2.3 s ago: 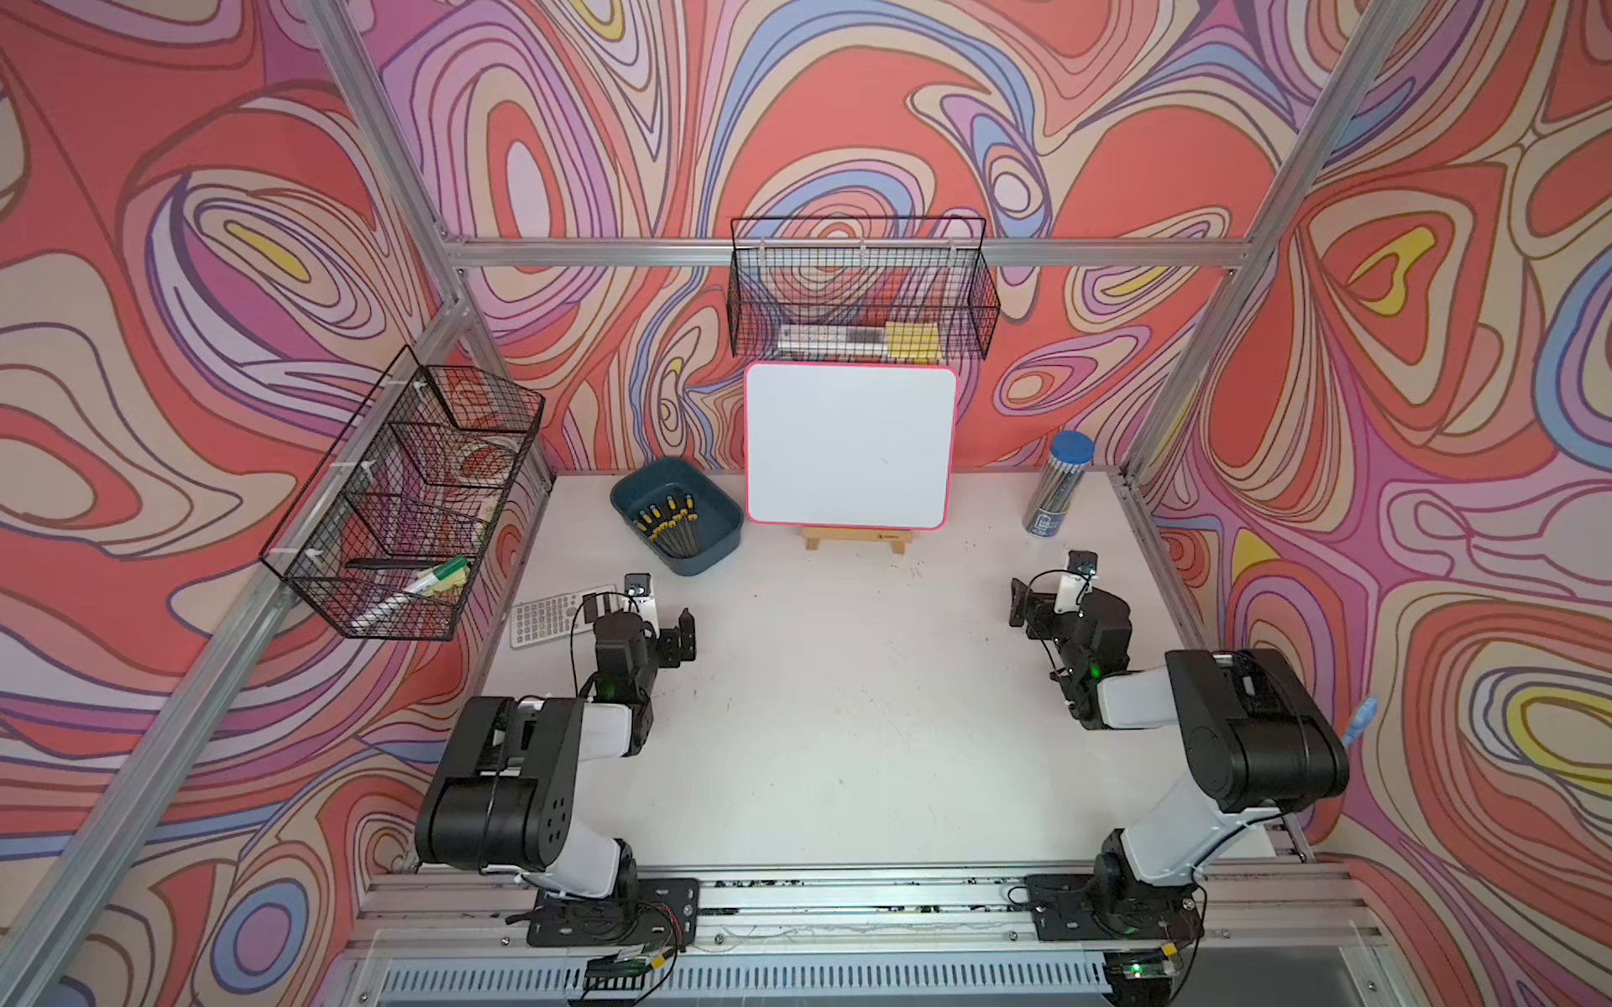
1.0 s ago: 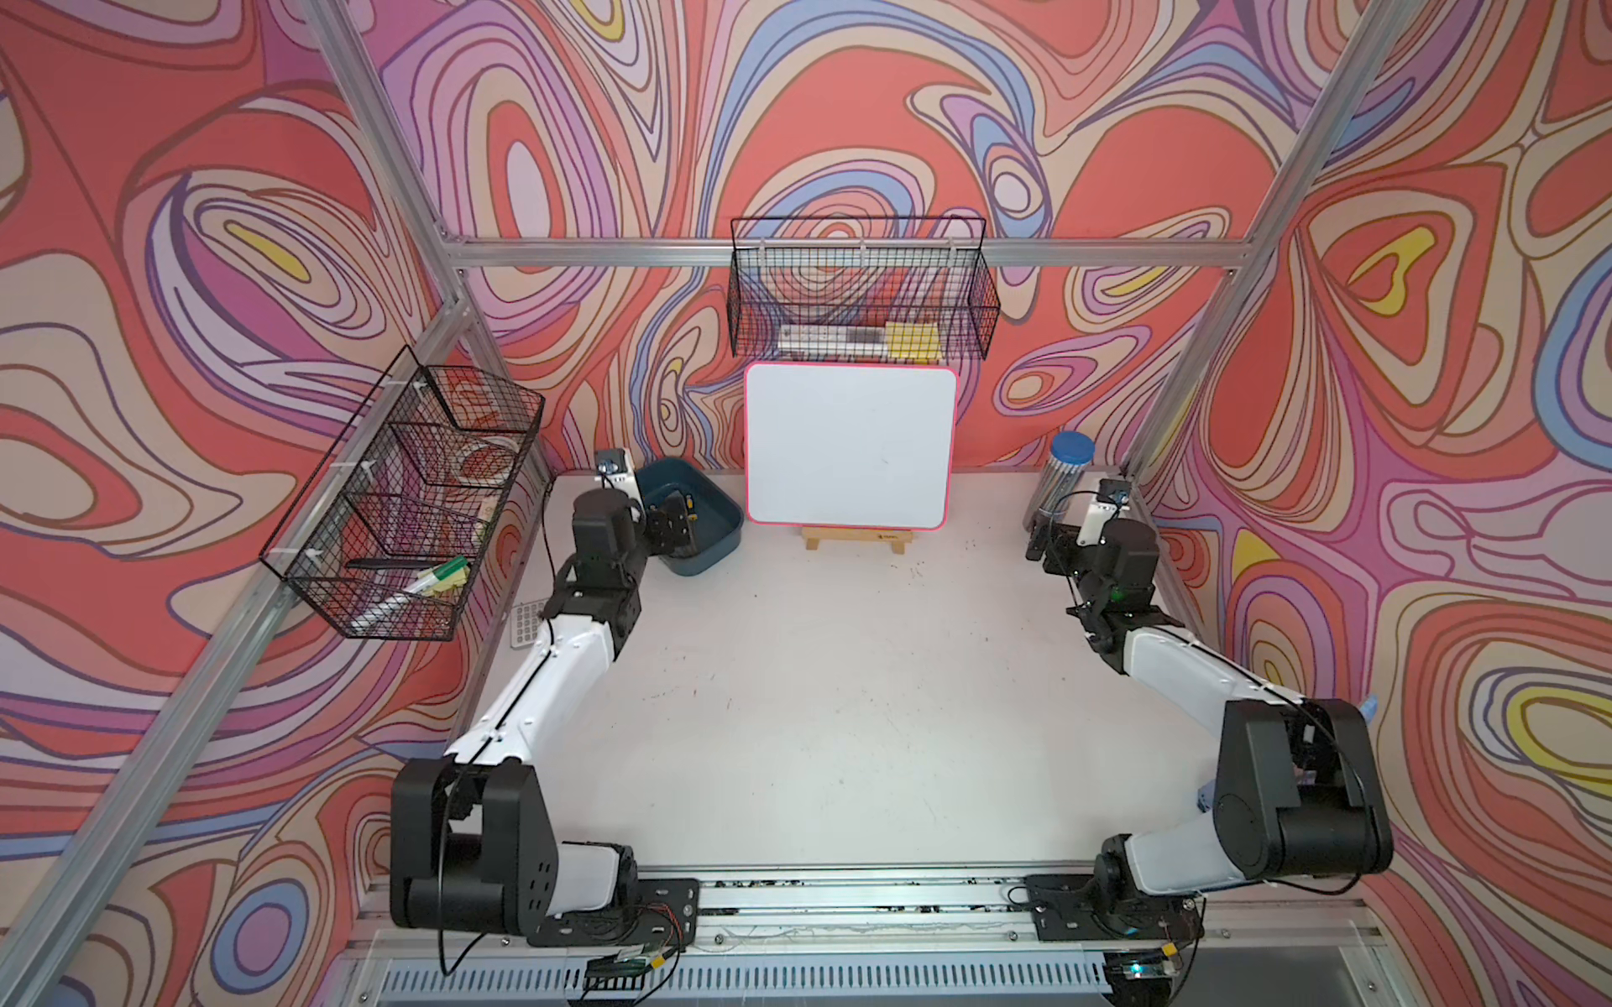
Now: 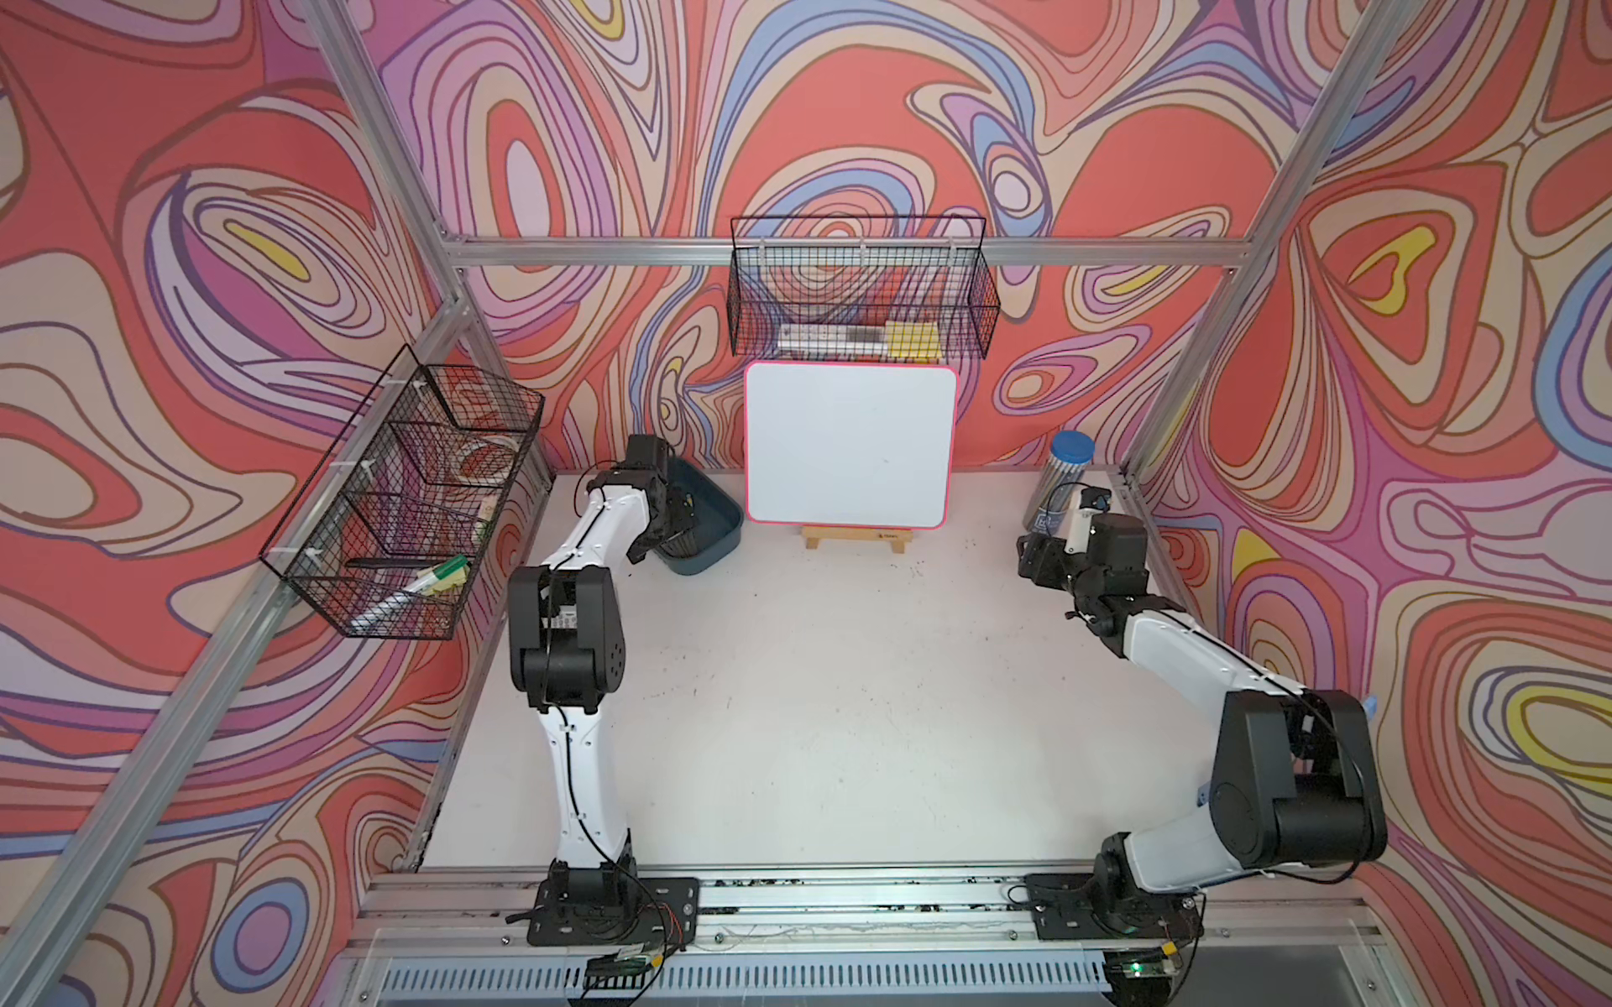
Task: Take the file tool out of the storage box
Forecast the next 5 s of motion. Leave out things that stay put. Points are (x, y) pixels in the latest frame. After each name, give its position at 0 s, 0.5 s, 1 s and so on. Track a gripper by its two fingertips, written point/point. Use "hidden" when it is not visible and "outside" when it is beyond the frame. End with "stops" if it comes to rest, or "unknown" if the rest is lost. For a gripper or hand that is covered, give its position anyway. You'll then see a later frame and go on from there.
teal storage box: (675, 514) (680, 514) (686, 533) (698, 589) (752, 629) (792, 637) stops
file with black and yellow handle: (665, 529) (672, 527) (677, 543) (685, 598) (738, 639) (778, 647) stops
file with black and yellow handle: hidden hidden (670, 559) (677, 601) (729, 641) (768, 648) stops
file with black and yellow handle: (670, 529) (677, 525) (682, 542) (690, 598) (744, 639) (785, 647) stops
file with black and yellow handle: (678, 524) (683, 522) (687, 541) (695, 596) (750, 638) (792, 647) stops
file with black and yellow handle: (683, 524) (686, 522) (689, 541) (698, 598) (756, 642) (800, 652) stops
file with black and yellow handle: (690, 524) (692, 524) (693, 543) (703, 600) (762, 646) (805, 656) stops
robot's left gripper: (646, 550)/(685, 527) (657, 548)/(672, 538) (653, 563)/(656, 561) (641, 622)/(644, 621) (711, 671)/(715, 670) (748, 664)/(767, 662) (732, 590)/(762, 586) (707, 615)/(737, 609) stops
robot's right gripper: (1020, 543)/(1066, 553) (1014, 551)/(1054, 560) (1006, 559)/(1043, 569) (1003, 553)/(1038, 564) (988, 536)/(1023, 545) (944, 534)/(980, 540) (798, 547)/(832, 545) (776, 586)/(796, 584) (766, 610)/(783, 607) stops

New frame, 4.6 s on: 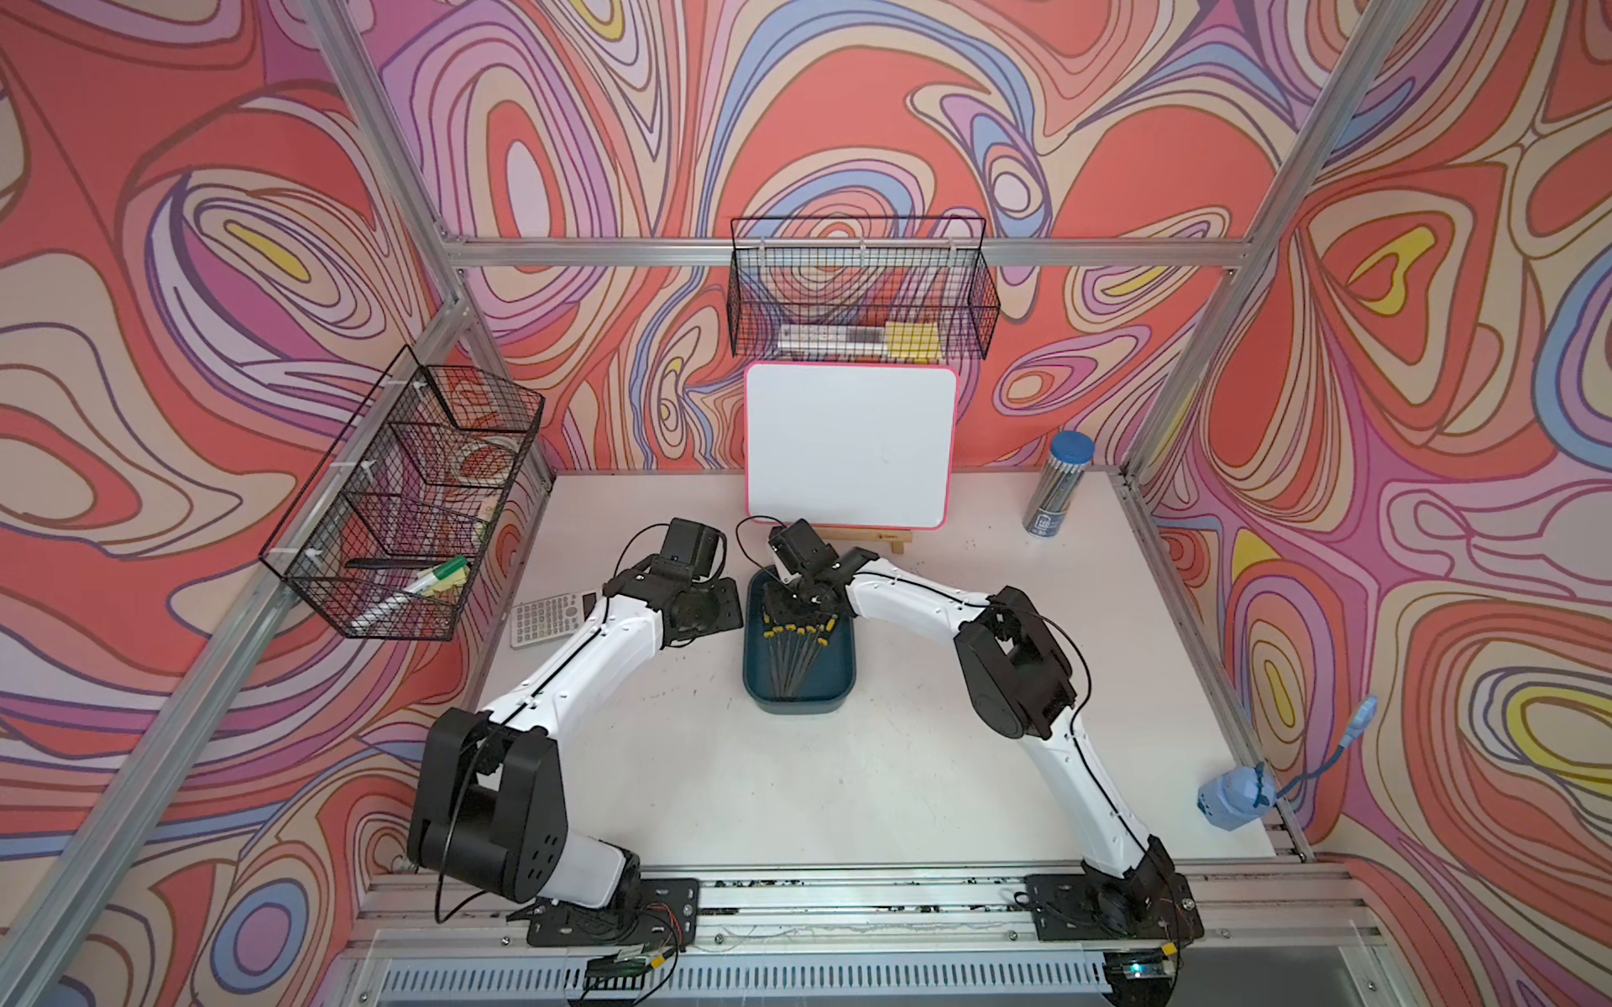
file with black and yellow handle: (783, 647) (787, 647) (790, 646) (791, 619) (845, 625) (888, 654) stops
robot's right gripper: (769, 610)/(783, 607) (774, 613)/(789, 609) (771, 615)/(782, 613) (763, 591)/(773, 590) (853, 568)/(863, 568) (876, 614)/(885, 614) (873, 620)/(899, 620) (842, 578)/(866, 576) (772, 591)/(789, 588) (753, 612)/(770, 609) (754, 625)/(772, 621)

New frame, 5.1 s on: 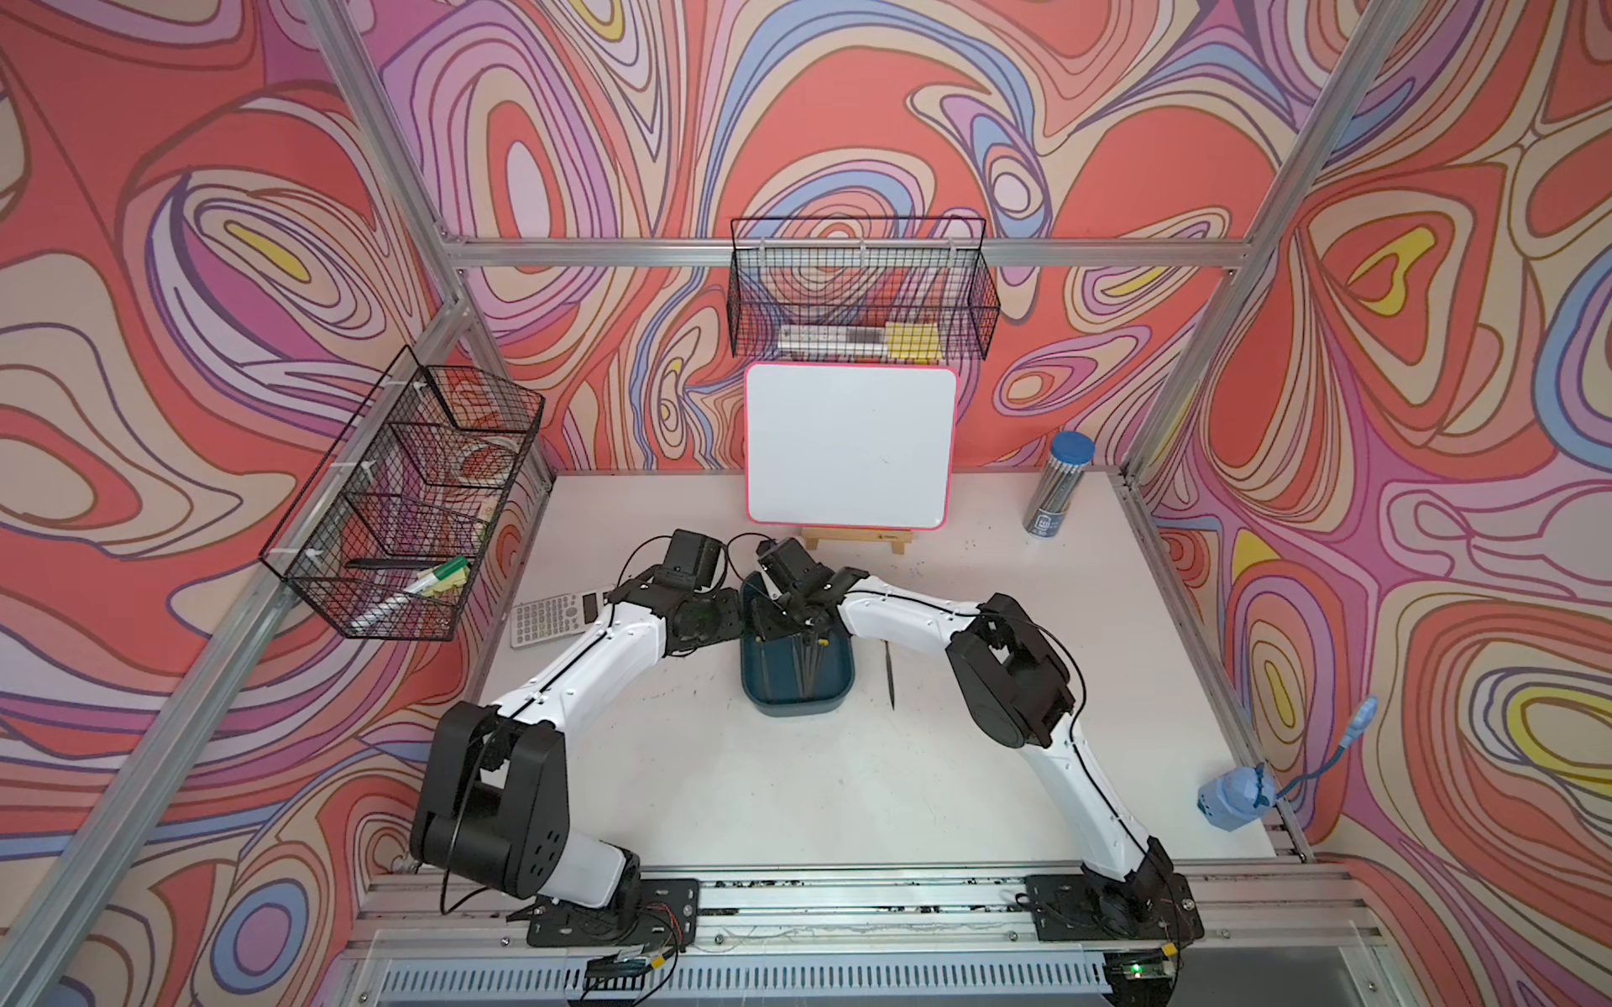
teal storage box: (796, 639) (796, 639) (796, 639) (802, 642) (833, 653) (859, 660) (859, 660) (861, 660) (829, 682) (789, 664) (777, 669)
file with black and yellow handle: (763, 650) (763, 649) (772, 642) (807, 633) (882, 638) (904, 623) (927, 579) (947, 599) (944, 622) (938, 642) (917, 647)
file with black and yellow handle: (796, 647) (796, 647) (796, 647) (798, 649) (813, 659) (839, 667) (839, 667) (839, 667) (819, 692) (781, 677) (769, 681)
file with black and yellow handle: (803, 647) (803, 647) (803, 647) (807, 648) (825, 653) (851, 662) (851, 662) (851, 662) (834, 700) (794, 682) (782, 684)
file with black and yellow handle: (809, 650) (809, 650) (809, 650) (812, 650) (830, 656) (856, 662) (856, 662) (856, 662) (841, 700) (801, 682) (789, 684)
file with black and yellow handle: (819, 655) (819, 655) (819, 655) (822, 655) (841, 661) (869, 667) (869, 667) (869, 667) (854, 702) (812, 682) (802, 684)
robot's left gripper: (708, 628)/(740, 619) (707, 628)/(740, 619) (707, 628)/(740, 619) (707, 628)/(740, 620) (710, 628)/(743, 620) (731, 625)/(763, 616) (780, 638)/(805, 632) (784, 649)/(801, 646) (774, 647)/(778, 646) (732, 632)/(736, 632) (719, 638)/(723, 638)
robot's right gripper: (753, 624)/(770, 620) (754, 621)/(768, 618) (759, 627)/(768, 625) (783, 584)/(791, 583) (883, 595)/(892, 596) (884, 585)/(893, 585) (920, 529)/(930, 531) (941, 547)/(951, 549) (932, 572)/(941, 572) (917, 605)/(925, 603) (898, 606)/(906, 604)

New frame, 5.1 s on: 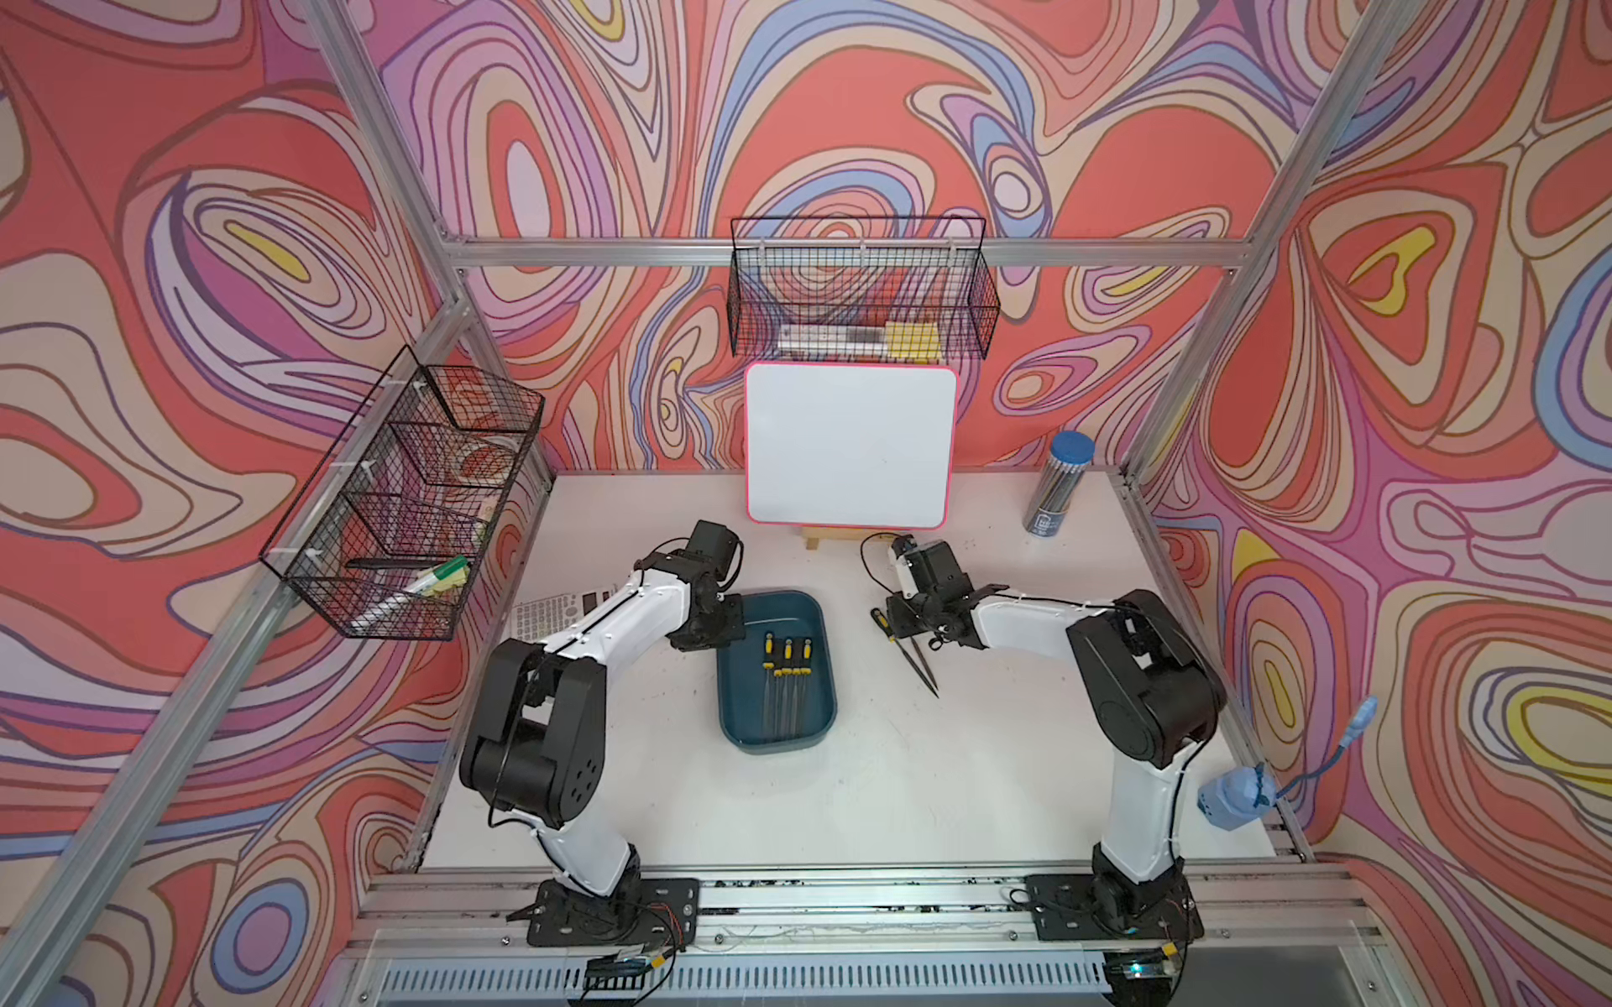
robot's right gripper: (892, 611)/(900, 609) (879, 616)/(887, 615) (896, 601)/(904, 600) (907, 609)/(918, 607) (901, 610)/(928, 607) (857, 607)/(882, 600) (864, 624)/(879, 621) (870, 601)/(880, 600) (879, 612)/(893, 611) (852, 588)/(878, 584) (760, 611)/(784, 603)

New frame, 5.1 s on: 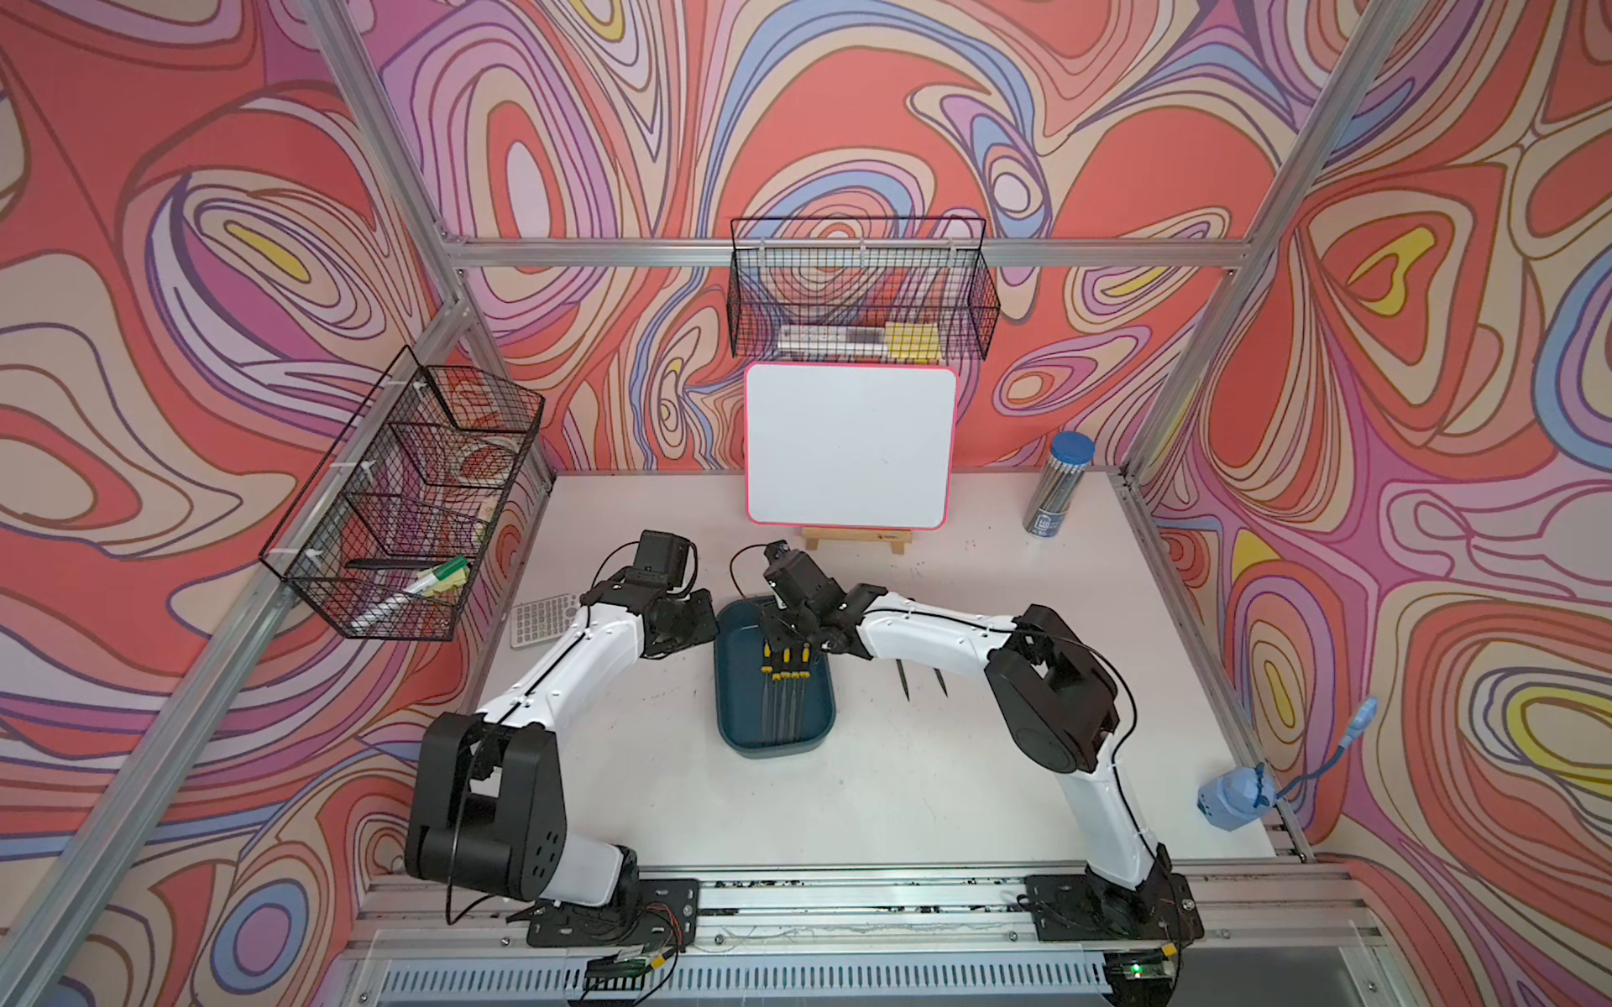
file with black and yellow handle: (766, 685) (766, 685) (766, 685) (766, 685) (767, 685) (770, 685) (803, 648) (886, 626) (941, 633) stops
robot's right gripper: (761, 623)/(784, 616) (753, 631)/(775, 624) (754, 642)/(776, 635) (753, 643)/(770, 638) (742, 643)/(756, 637) (741, 642)/(749, 639) (755, 576)/(764, 575) (884, 573)/(892, 572) (922, 590)/(931, 588) stops

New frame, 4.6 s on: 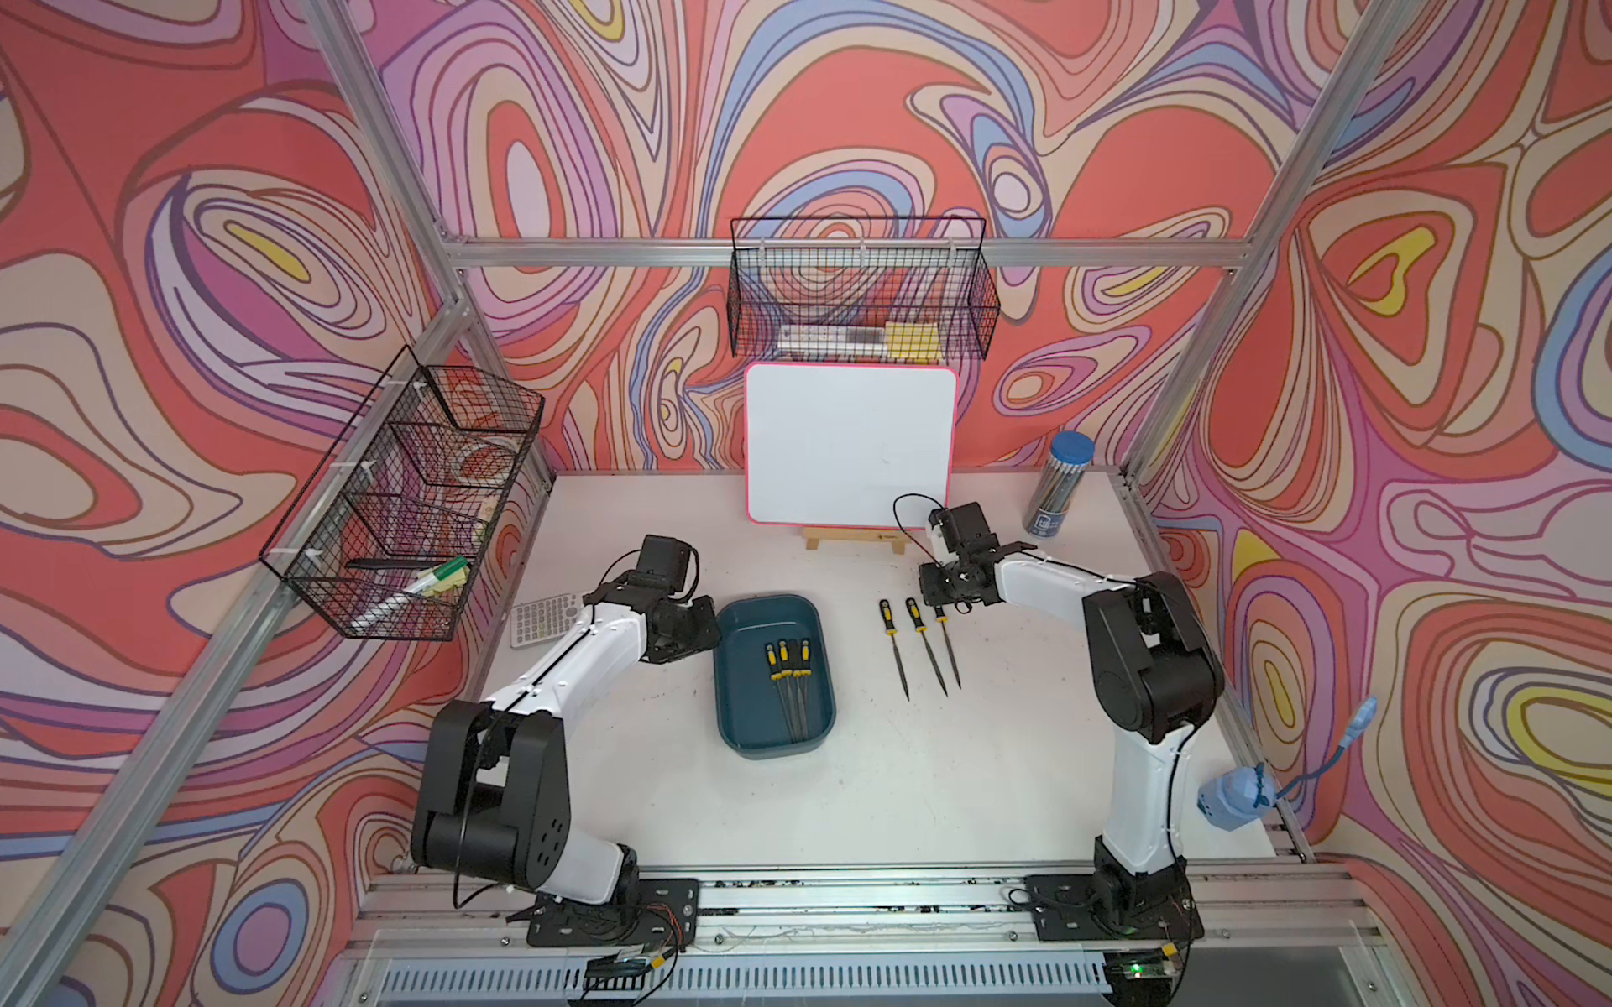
file with black and yellow handle: (781, 687) (781, 687) (781, 687) (781, 687) (781, 687) (781, 687) (781, 687) (789, 648) (828, 625) (869, 647) (883, 657)
robot's right gripper: (927, 588)/(938, 587) (926, 590)/(944, 589) (784, 598)/(802, 592) (766, 640)/(784, 634) (758, 649)/(776, 643) (758, 652)/(775, 646) (751, 656)/(761, 652) (743, 634)/(752, 632) (829, 544)/(837, 544) (857, 601)/(866, 601) (868, 615)/(877, 614)

